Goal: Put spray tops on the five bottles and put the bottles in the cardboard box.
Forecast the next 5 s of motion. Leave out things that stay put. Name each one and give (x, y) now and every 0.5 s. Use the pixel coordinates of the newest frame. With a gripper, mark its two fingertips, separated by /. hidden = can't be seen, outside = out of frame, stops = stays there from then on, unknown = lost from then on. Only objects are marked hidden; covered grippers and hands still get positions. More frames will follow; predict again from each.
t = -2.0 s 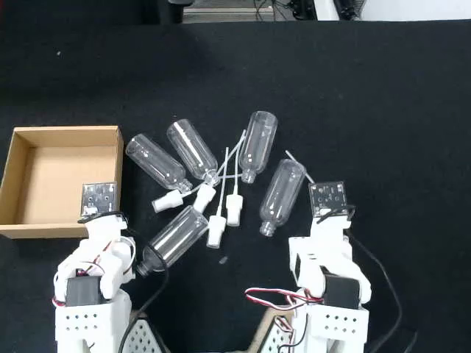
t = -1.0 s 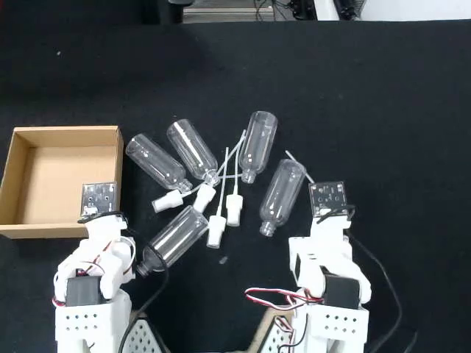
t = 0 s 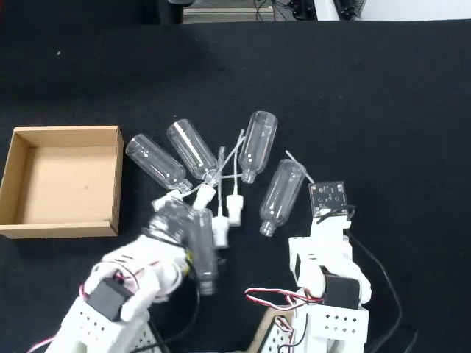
clear plastic bottle: (203, 249) (214, 252) (184, 275) (190, 271) (193, 272) (196, 266) (201, 258) (195, 259) (182, 267) (180, 263) (179, 262)
white spray top: (220, 207) (226, 206) (226, 206) (226, 206) (226, 206) (226, 204) (226, 201) stops
left gripper: (194, 257)/(188, 252) (236, 272)/(202, 239) (217, 229)/(183, 213) (188, 266)/(191, 237) (187, 277)/(199, 251) (193, 277)/(198, 251) (199, 277)/(194, 247) (197, 277)/(188, 249) (191, 278)/(181, 254) (208, 270)/(174, 250) (215, 261)/(170, 246)
right gripper: (313, 249)/(319, 249) (302, 224)/(309, 222) (302, 211)/(309, 210) (299, 215)/(306, 213) (304, 225)/(311, 223) (308, 230)/(314, 228) (311, 233)/(317, 232) (309, 225)/(316, 223) (305, 209)/(311, 207) stops

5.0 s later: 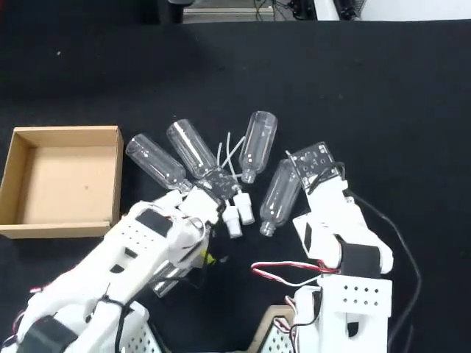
clear plastic bottle: (179, 262) (173, 260) (169, 234) (166, 227) stops
white spray top: (319, 190) (319, 190) (319, 190) (320, 191) (322, 193) (327, 189) (353, 158) hidden hidden (377, 197) (377, 196)
left gripper: (215, 261)/(170, 246) (208, 260)/(167, 240) (200, 227)/(168, 212) (197, 218)/(166, 204) stops
right gripper: (305, 210)/(311, 207) (305, 210)/(311, 207) (302, 195)/(314, 192) (311, 201)/(329, 194) (325, 213)/(347, 201) (330, 208)/(346, 198) (359, 180)/(374, 170) (364, 194)/(379, 187) (371, 209)/(388, 204) (384, 215)/(405, 213) (368, 214)/(389, 221)

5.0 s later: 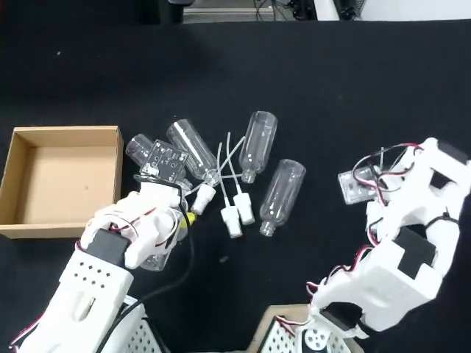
clear plastic bottle: (165, 227) (165, 227) (165, 227) (165, 228) (170, 223) (183, 211) (191, 189) (193, 174) stops
white spray top: (377, 196) (370, 194) hidden hidden hidden (366, 124) (319, 106) (243, 81) (205, 78) (206, 99) (205, 134)
left gripper: (196, 215)/(163, 202) (196, 215)/(163, 202) (196, 216)/(164, 203) (196, 217)/(164, 203) (202, 211)/(170, 197) (217, 195)/(185, 180) (229, 169)/(196, 154) (231, 154)/(198, 139) stops
right gripper: (368, 214)/(389, 221) (358, 206)/(375, 213) (352, 188)/(368, 192) (346, 170)/(362, 171) (345, 149)/(362, 148) (353, 121)/(370, 119) (301, 86)/(325, 80) (222, 53)/(253, 44) (184, 51)/(215, 41) (187, 78)/(216, 67) (182, 111)/(218, 91)

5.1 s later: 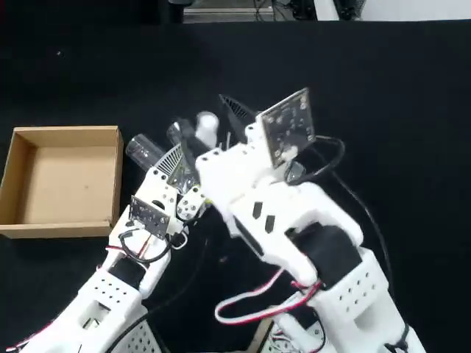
clear plastic bottle: (193, 174) (186, 169) (130, 149) (43, 121) (27, 131) (28, 140) (29, 143) stops
white spray top: (205, 146) (191, 150) (127, 131) (29, 102) (13, 109) (15, 119) (16, 123) (16, 122) (17, 123) stops
left gripper: (231, 153)/(197, 137) (224, 147)/(187, 133) (154, 120)/(121, 113) (45, 81)/(20, 84) (28, 97)/(0, 103) (29, 109)/(0, 115) (30, 113)/(0, 120) (28, 110)/(0, 118) (29, 110)/(0, 120) (33, 110)/(1, 122) (37, 110)/(2, 124)
right gripper: (179, 119)/(219, 95) (256, 129)/(302, 109) (297, 145)/(334, 139) (279, 174)/(304, 169) (276, 182)/(298, 176) stops

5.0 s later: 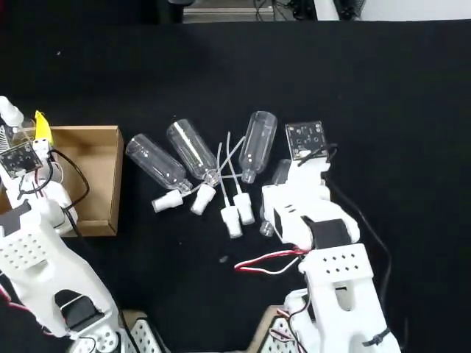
clear plastic bottle: (158, 163) (158, 163) (158, 163) (158, 163) (158, 163) (158, 163) (158, 163) (158, 163) (159, 163) (160, 166) (160, 174)
left gripper: (37, 110)/(2, 124) (55, 111)/(7, 126) (48, 113)/(0, 132) (44, 108)/(0, 132) (52, 123)/(7, 145) (75, 148)/(30, 169) (119, 173)/(91, 175) (162, 198)/(160, 163) (168, 191)/(169, 155) (172, 189)/(170, 153) (167, 195)/(169, 157)
right gripper: (276, 183)/(298, 178) (276, 183)/(298, 178) (276, 183)/(298, 178) (276, 183)/(298, 178) (276, 183)/(298, 178) (276, 183)/(298, 178) (282, 180)/(304, 175) (291, 174)/(313, 171) stops

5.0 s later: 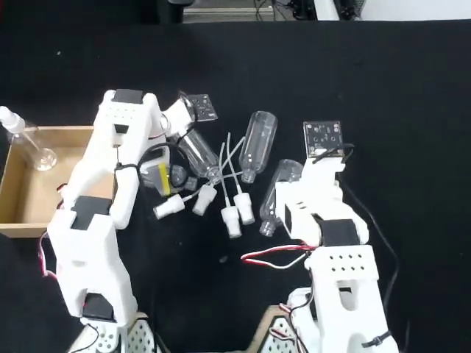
clear plastic bottle: (160, 174) (165, 175) (184, 170) (184, 151) (184, 181) (184, 224) (183, 266) (182, 280) (179, 281) (176, 278) (172, 276)
clear plastic bottle: (195, 149) (197, 145) (204, 126) (197, 139) stops
left gripper: (167, 195)/(169, 157) (169, 201)/(169, 162) (183, 188)/(181, 157) (186, 172)/(181, 141) (186, 203)/(181, 171) (185, 245)/(181, 213) (185, 287)/(181, 255) (192, 297)/(181, 265) (200, 296)/(179, 264) (203, 291)/(174, 261) (203, 284)/(170, 257)
right gripper: (291, 174)/(313, 171) (291, 174)/(313, 171) (291, 174)/(313, 171) (291, 174)/(313, 171) (312, 183)/(332, 182) (337, 196)/(355, 197) (363, 208)/(378, 211) stops

